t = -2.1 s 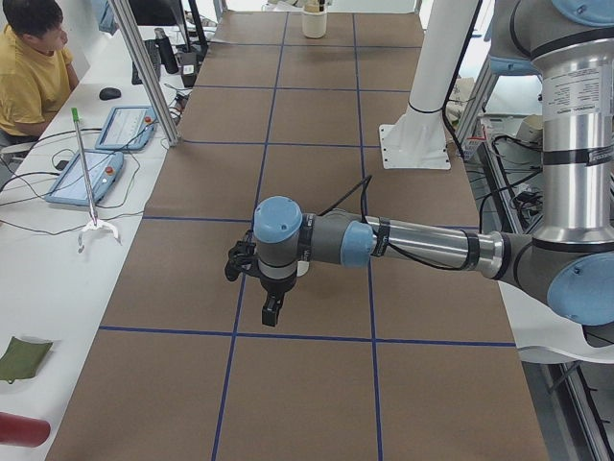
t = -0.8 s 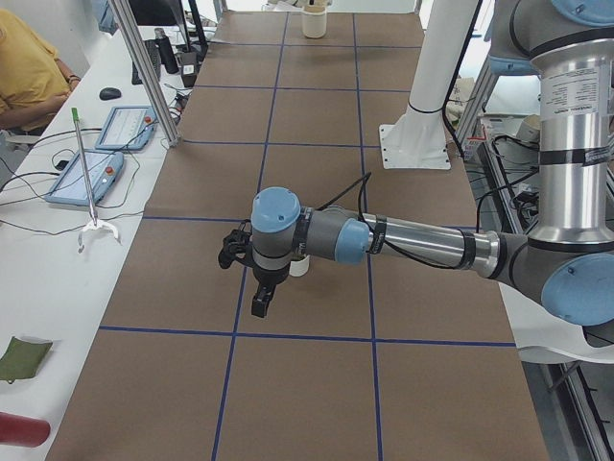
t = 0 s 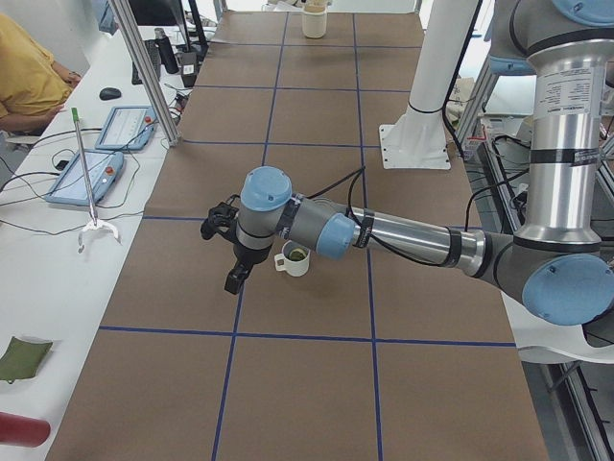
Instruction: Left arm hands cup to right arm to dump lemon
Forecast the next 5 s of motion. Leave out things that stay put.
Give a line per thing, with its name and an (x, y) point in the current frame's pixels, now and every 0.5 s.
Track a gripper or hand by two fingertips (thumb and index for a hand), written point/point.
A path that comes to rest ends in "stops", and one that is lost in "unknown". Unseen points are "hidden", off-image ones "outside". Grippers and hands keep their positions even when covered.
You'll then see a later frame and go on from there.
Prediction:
white mug: (295, 259) (295, 259) (295, 259) (295, 259) (295, 259) (292, 251) (288, 239) (272, 202) (253, 158) (233, 114) (242, 104)
hand on the left: outside outside outside outside (47, 132)/(51, 136) (46, 132)/(50, 135) (45, 132)/(49, 135) (45, 133)/(49, 135) (44, 133)/(49, 135) (44, 133)/(49, 134) (52, 121)/(57, 125)
hand on the right: (75, 85)/(82, 79) (78, 83)/(87, 77) (85, 74)/(95, 68) (93, 63)/(103, 58) (98, 57)/(108, 52) (98, 57)/(109, 53) (98, 58)/(109, 54) (98, 59)/(109, 54) (97, 59)/(108, 54) (97, 60)/(107, 55) (87, 74)/(96, 72)
robot's left gripper: (235, 289)/(254, 261) (244, 283)/(259, 254) (270, 278)/(278, 250) (286, 272)/(290, 246) (291, 270)/(294, 249) (290, 262)/(290, 261) (287, 246)/(288, 245) (264, 204)/(264, 203) (245, 150)/(245, 149) (233, 114)/(233, 114) (245, 96)/(245, 95)
robot's right gripper: (303, 2)/outside (301, 16)/(294, 9) (298, 34)/(292, 27) (298, 37)/(292, 30) (298, 37)/(292, 30) (298, 38)/(292, 30) (293, 37)/(284, 30) (280, 43)/(268, 36) (272, 64)/(259, 54) (271, 86)/(258, 73) (277, 98)/(264, 84)

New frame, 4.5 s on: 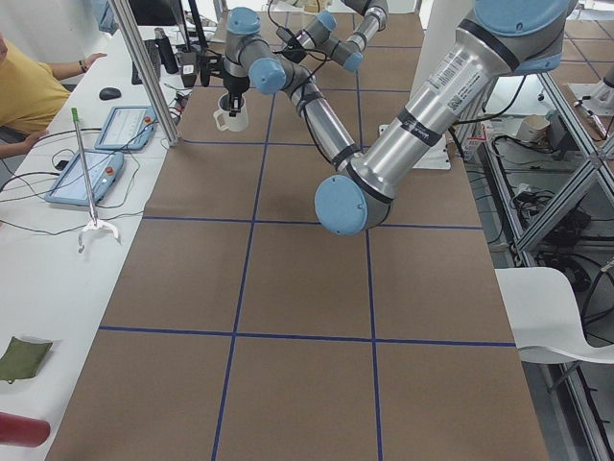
white mug: (233, 113) (243, 104) (252, 95) (259, 91) (264, 91) (266, 91) (267, 90) (268, 89) (270, 88) stops
hand on the left: (44, 133)/(49, 134) (52, 121)/(58, 125) (61, 110)/(66, 115) (65, 103)/(71, 109) stops
hand on the right: (97, 60)/(107, 55) (87, 74)/(96, 72) (77, 89)/(85, 90) (72, 97)/(78, 99) stops
robot's left gripper: (233, 114)/(233, 113) (245, 96)/(245, 95) (256, 92)/(256, 91) (261, 92)/(261, 91) (265, 93)/(265, 92) (267, 93)/(267, 92) (268, 93)/(268, 92) (271, 91)/(270, 91) (273, 90)/(273, 89) stops
robot's right gripper: (271, 87)/(258, 73) (277, 98)/(264, 84) stops

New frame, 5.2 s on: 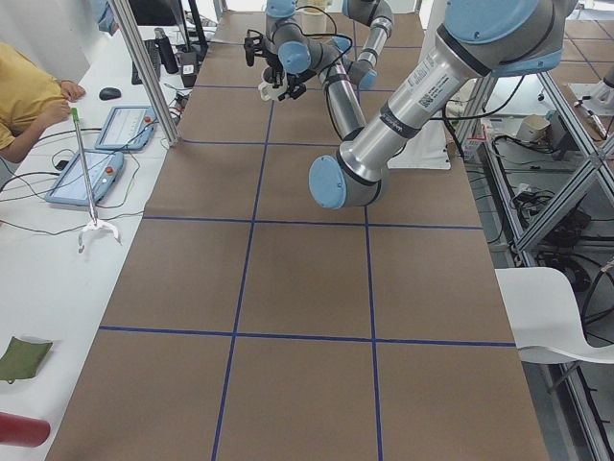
white mug: (273, 85) (274, 84) (275, 84) (275, 83) (274, 66) (272, 48) (285, 28) (296, 16) (305, 11) (311, 7) (313, 4)
robot's left gripper: (276, 87)/(276, 87) (277, 87)/(276, 87) (277, 91)/(276, 82) (270, 100)/(272, 80) (255, 133)/(262, 114) (238, 177)/(252, 159) (241, 198)/(255, 176) (243, 194)/(256, 172) (243, 192)/(256, 169) (243, 190)/(255, 168) (243, 186)/(255, 164)
robot's right gripper: (276, 96)/(265, 80) (276, 96)/(265, 81) (278, 98)/(267, 83) (278, 95)/(268, 81) (271, 82)/(264, 71) (273, 61)/(267, 50) (287, 41)/(282, 32) (301, 24)/(297, 21) (308, 21)/(305, 21) (313, 10)/(311, 15) outside/(315, 9)

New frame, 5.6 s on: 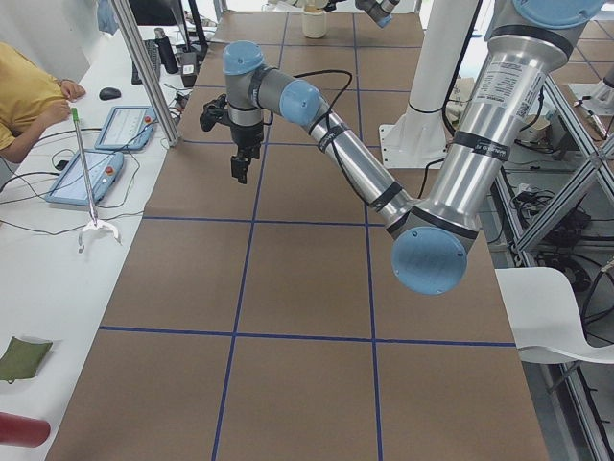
hand on the left: (65, 103)/(71, 109) (81, 97)/(88, 103) (96, 91)/(105, 97) (106, 89)/(115, 95) stops
hand on the right: (71, 97)/(78, 100) (85, 91)/(93, 92) (99, 85)/(108, 85) (108, 83)/(118, 83) (111, 87)/(121, 89) stops
robot's right gripper: outside/(316, 6) outside/(315, 0) outside outside outside outside outside outside outside outside/(312, 7) (318, 14)/(315, 10)

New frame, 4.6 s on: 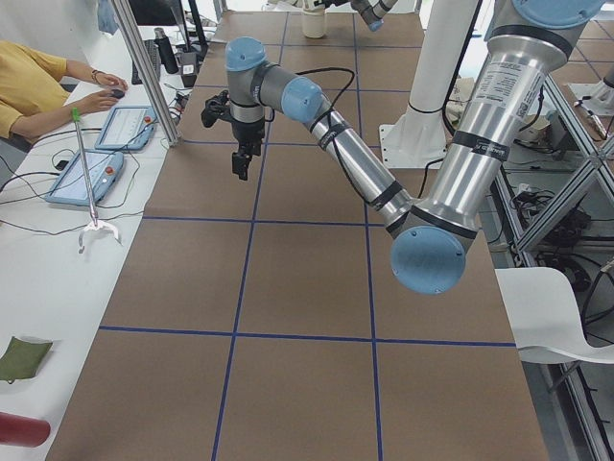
white mug: (313, 2) (313, 5) (313, 8) (300, 16) (269, 28) (246, 41) (247, 51) (247, 61) hidden hidden hidden
robot's left gripper: (244, 179)/(257, 156) (244, 180)/(257, 158) (244, 181)/(256, 159) (245, 183)/(257, 161) (246, 184)/(258, 161) (244, 186)/(255, 162) (244, 183)/(253, 159) (244, 182)/(253, 159) (244, 183)/(252, 159) (244, 178)/(252, 154) (249, 152)/(251, 128)
robot's right gripper: (314, 4)/(312, 9) (321, 17)/(317, 10) (324, 19)/(317, 9) (310, 20)/(303, 10) (279, 27)/(272, 18) (248, 62)/(241, 52) (250, 76)/(243, 65) (251, 77)/(244, 66) (251, 77)/(244, 66) (251, 82)/(244, 71) (251, 94)/(244, 80)

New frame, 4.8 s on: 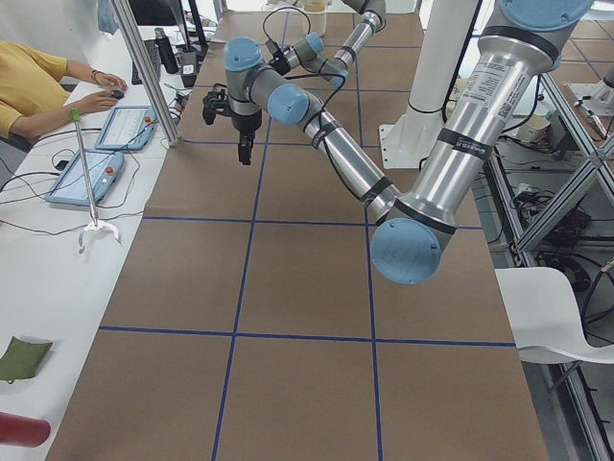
white mug: hidden hidden (246, 86) (250, 88) (255, 89) stops
robot's left gripper: (247, 163)/(252, 138) (251, 137)/(250, 113) (257, 116)/(253, 92) (260, 106)/(255, 83) (262, 101)/(258, 79) (263, 96)/(260, 84) (262, 98)/(260, 89) (263, 97)/(262, 91) stops
robot's right gripper: (251, 89)/(244, 77) (250, 97)/(243, 81) (250, 101)/(241, 83) (253, 101)/(246, 83) (257, 102)/(250, 84) (259, 102)/(252, 85) (260, 101)/(252, 84) (260, 101)/(253, 84) (260, 101)/(253, 84) (261, 102)/(254, 84) (264, 104)/(256, 85)

